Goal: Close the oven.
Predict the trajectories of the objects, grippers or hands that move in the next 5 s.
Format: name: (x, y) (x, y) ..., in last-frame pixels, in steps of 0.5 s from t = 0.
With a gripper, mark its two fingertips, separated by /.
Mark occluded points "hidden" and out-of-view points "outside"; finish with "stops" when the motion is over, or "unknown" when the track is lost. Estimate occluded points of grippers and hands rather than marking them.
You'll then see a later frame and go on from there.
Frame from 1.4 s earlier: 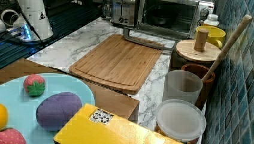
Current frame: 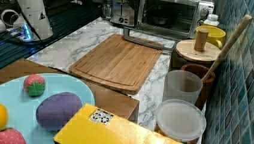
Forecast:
glass oven door: (153, 36) (153, 36) (153, 36) (153, 36) (153, 36) (153, 36) (153, 36) (153, 36) (155, 33) (157, 29) (161, 24)
black robot gripper: (134, 9)/(131, 7) (137, 19)/(134, 17) (141, 28)/(137, 27) (141, 36)/(138, 35) (140, 44)/(137, 43) (142, 43)/(139, 42) (144, 42)/(141, 41) (144, 39)/(141, 38) (144, 35)/(141, 34) outside outside

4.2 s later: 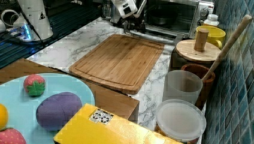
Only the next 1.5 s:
glass oven door: (155, 31) (159, 27) (163, 22) (166, 17)

